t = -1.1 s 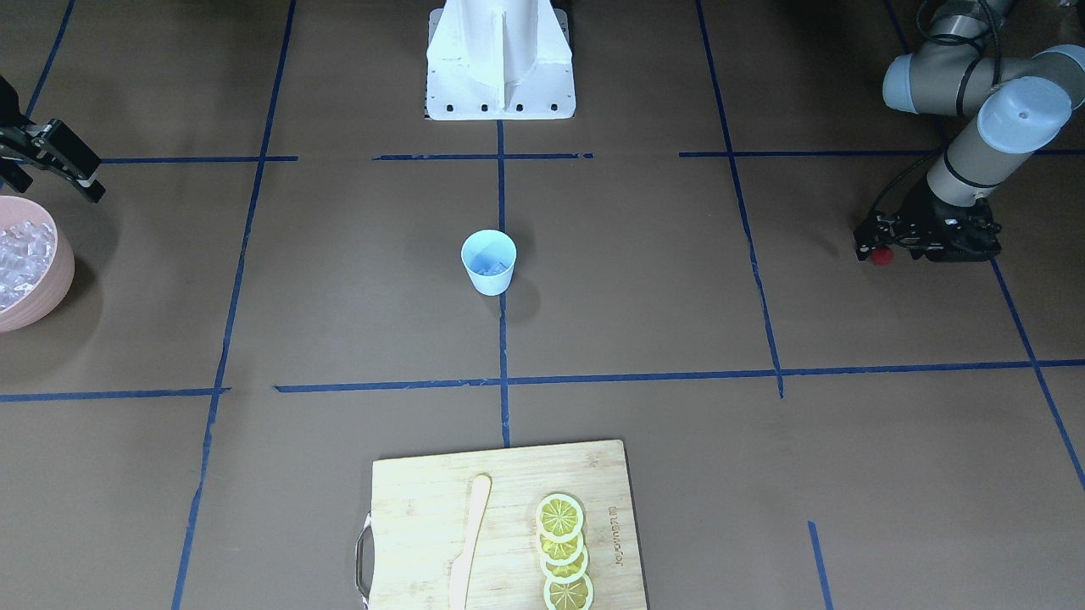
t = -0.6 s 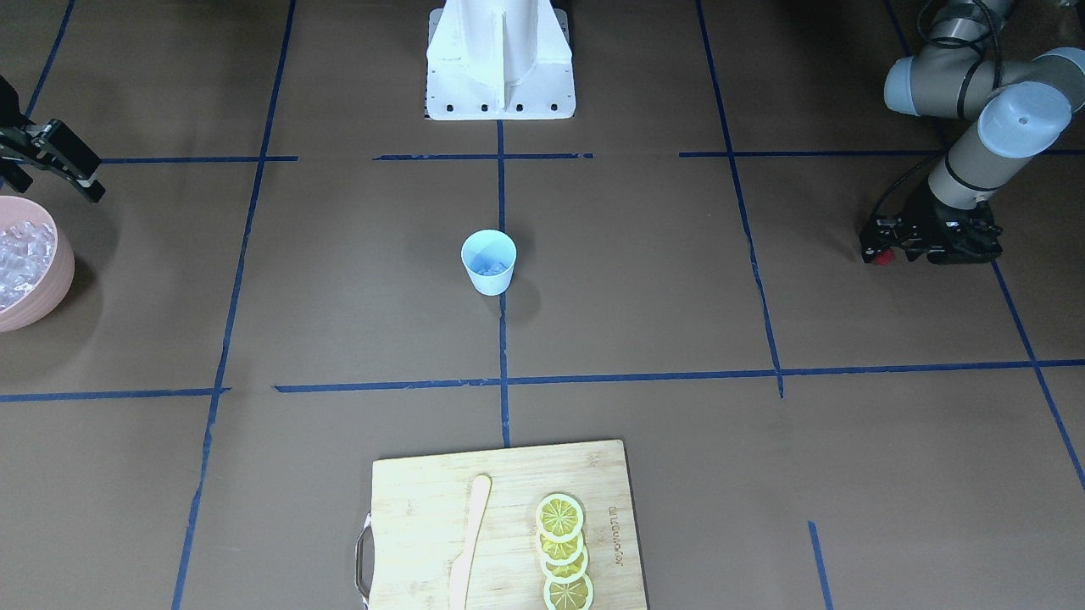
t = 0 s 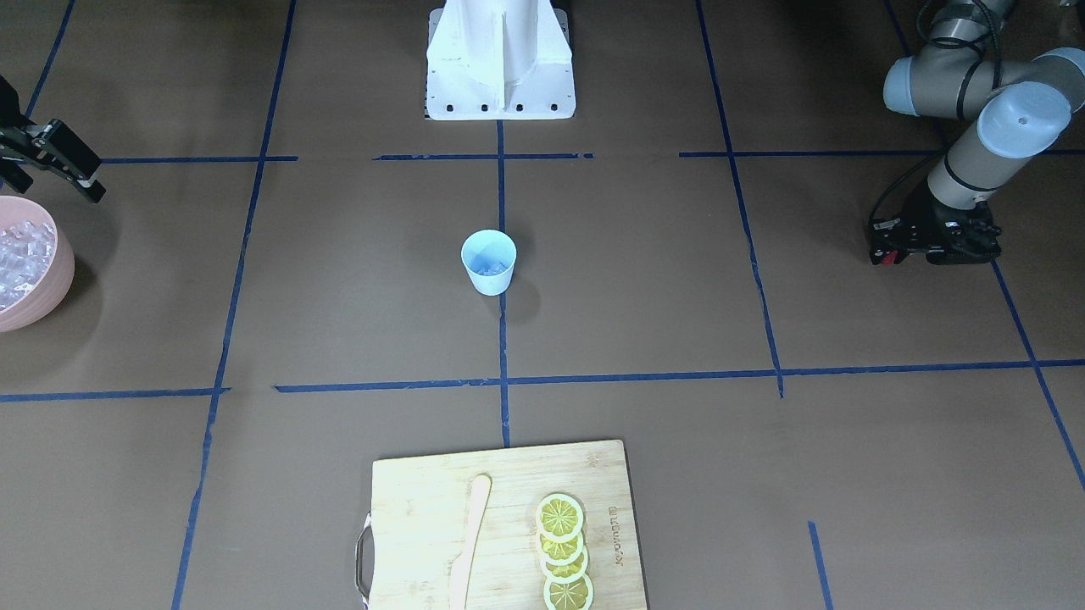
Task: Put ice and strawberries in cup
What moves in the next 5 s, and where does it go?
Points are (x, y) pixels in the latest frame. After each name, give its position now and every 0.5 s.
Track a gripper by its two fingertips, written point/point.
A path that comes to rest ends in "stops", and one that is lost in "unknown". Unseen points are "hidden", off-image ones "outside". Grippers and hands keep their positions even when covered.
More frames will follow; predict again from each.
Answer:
red strawberry: (887, 256) (817, 266) (735, 269) (627, 257) (519, 245) (485, 251) (483, 263) stops
robot's left gripper: (895, 264)/(868, 265) (858, 269)/(841, 270) (723, 277)/(707, 279) (569, 263)/(551, 264) (501, 250)/(483, 251) (496, 248)/(477, 249) (509, 247)/(470, 249) (572, 249)/(532, 250) (757, 258)/(716, 253) (1002, 245)/(954, 231) outside
robot's right gripper: (98, 197)/(31, 188) (95, 196)/(27, 187) (86, 193)/(19, 184) (82, 189)/(16, 180) (82, 189)/(16, 179) (82, 189)/(16, 180) (81, 190)/(16, 181) (49, 189)/outside outside outside outside

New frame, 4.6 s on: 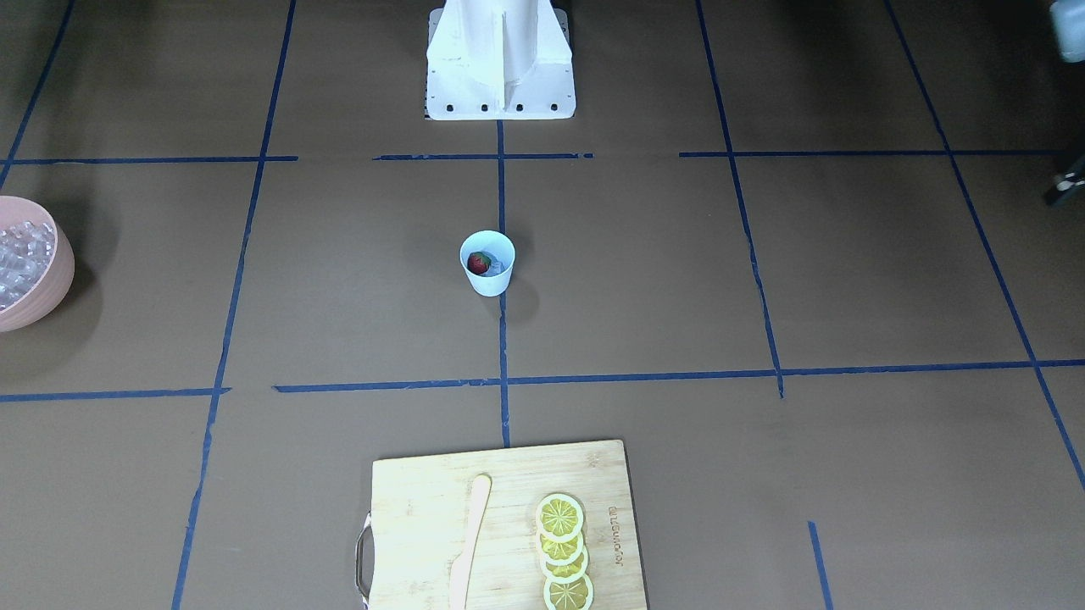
robot's left gripper: (1053, 235)/(1003, 221) outside outside outside outside outside outside outside outside stops

